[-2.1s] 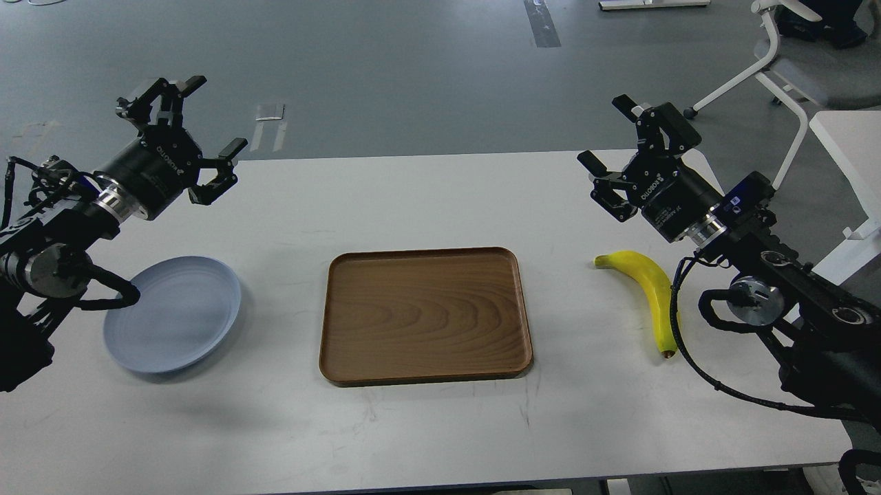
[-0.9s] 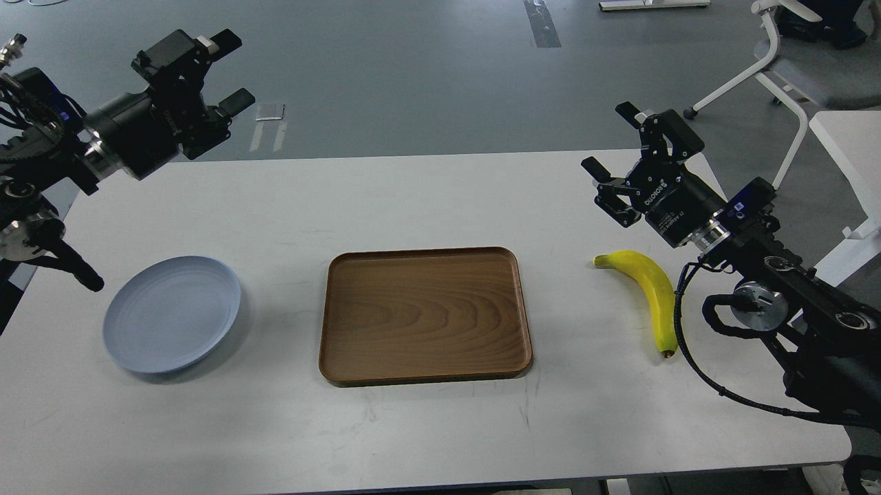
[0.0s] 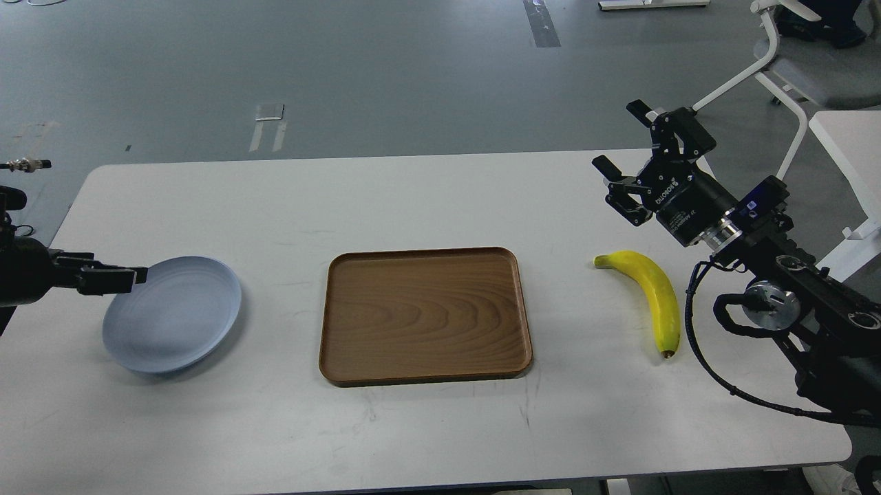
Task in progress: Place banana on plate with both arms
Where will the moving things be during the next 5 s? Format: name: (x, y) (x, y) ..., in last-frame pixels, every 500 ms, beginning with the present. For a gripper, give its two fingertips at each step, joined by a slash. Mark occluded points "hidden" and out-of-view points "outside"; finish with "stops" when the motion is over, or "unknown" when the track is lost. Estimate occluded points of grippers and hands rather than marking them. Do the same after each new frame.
light blue plate: (173, 313) (173, 313) (173, 313) (173, 313) (206, 296) (251, 272) (297, 248) (412, 277) (447, 302) (449, 307) (456, 307)
robot's left gripper: (151, 268)/(101, 255) (124, 300)/(73, 296) (119, 314)/(76, 315) (132, 317)/(105, 318) (123, 315)/(123, 315) (137, 291)/(137, 291) (252, 225)/(252, 225) (377, 244)/(377, 244) (409, 264)/(409, 264) (408, 271)/(408, 271) (429, 266)/(389, 257)
robot's right gripper: (636, 102)/(601, 153) (638, 108)/(603, 159) (647, 114)/(612, 164) (648, 122)/(614, 172) (647, 124)/(614, 173) (648, 125)/(614, 174) (648, 125)/(614, 174) (645, 82)/(609, 135) (649, 75)/(612, 129) (649, 77)/(613, 130) (651, 82)/(614, 135)

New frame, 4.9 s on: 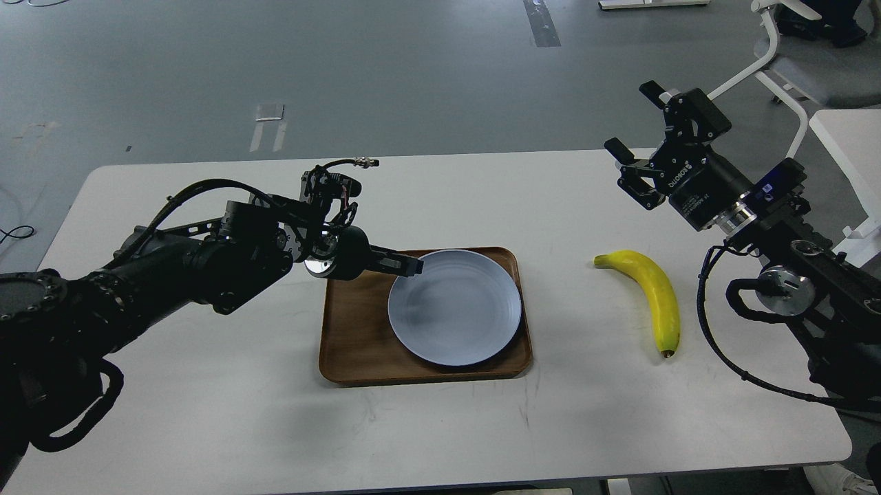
yellow banana: (651, 293) (651, 293) (651, 293) (651, 293) (651, 293) (651, 293) (651, 293) (644, 294) (584, 285) (515, 278) (472, 280)
robot's left gripper: (431, 268)/(391, 259) (382, 105)/(354, 133) (213, 34)/(256, 92) (183, 94)/(227, 145) (184, 94)/(228, 145) (186, 87)/(230, 139) (187, 86)/(232, 138) (187, 86)/(231, 137) (187, 87)/(231, 138) (190, 87)/(235, 139) (196, 88)/(240, 140)
robot's right gripper: (650, 83)/(613, 136) (675, 87)/(638, 140) (687, 110)/(652, 161) (727, 133)/(719, 181) (691, 243)/(731, 250) (630, 276)/(670, 276) (632, 288)/(668, 287) (647, 295)/(647, 295) (621, 230)/(622, 230) (483, 248)/(484, 248) (473, 279)/(478, 276)

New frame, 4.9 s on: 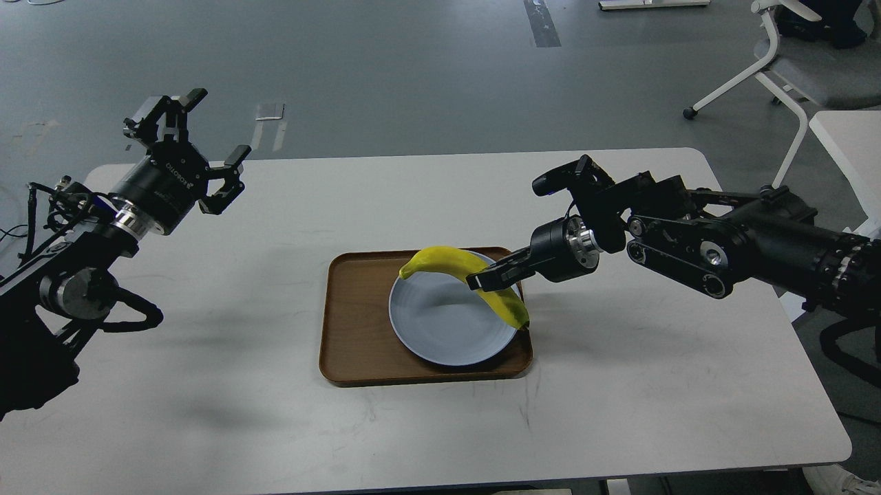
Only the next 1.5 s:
yellow banana: (474, 278) (463, 292) stops
robot's right gripper: (474, 279)/(479, 277) (457, 291)/(475, 282) (472, 255)/(509, 239) (609, 62)/(608, 113)

